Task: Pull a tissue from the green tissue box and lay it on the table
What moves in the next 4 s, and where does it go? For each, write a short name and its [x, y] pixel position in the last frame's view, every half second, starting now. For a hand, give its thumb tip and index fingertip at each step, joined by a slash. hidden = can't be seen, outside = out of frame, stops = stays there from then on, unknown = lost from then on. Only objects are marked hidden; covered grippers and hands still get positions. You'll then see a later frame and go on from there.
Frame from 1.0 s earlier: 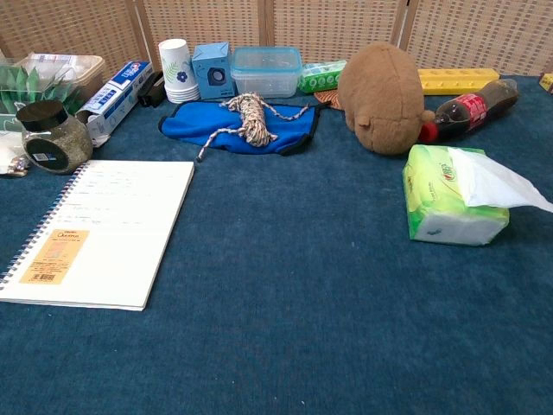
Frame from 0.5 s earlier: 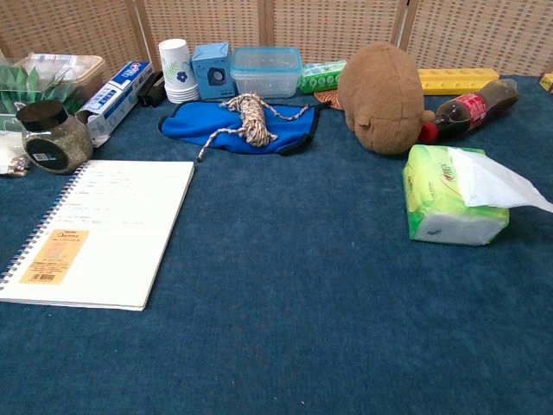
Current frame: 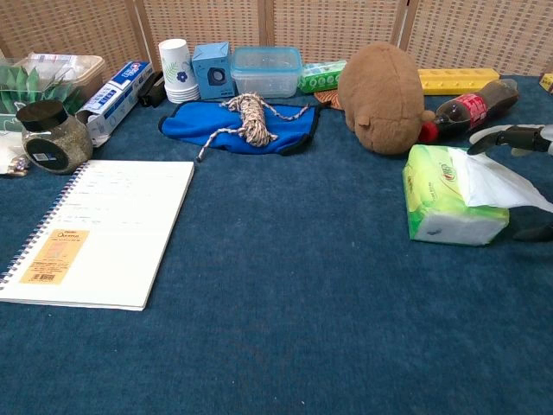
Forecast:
white tissue: [492, 182] [481, 173] [501, 145] [490, 37] [400, 127] [370, 230] [377, 291] [386, 313] [398, 327]
five-fingered robot hand: [515, 236]/[469, 152] [504, 187]/[496, 171] [495, 131]/[495, 117] outside [349, 159]/[348, 134] [373, 222]/[367, 198] [435, 297]/[377, 220] [494, 302]/[429, 165] [551, 207]/[531, 87]

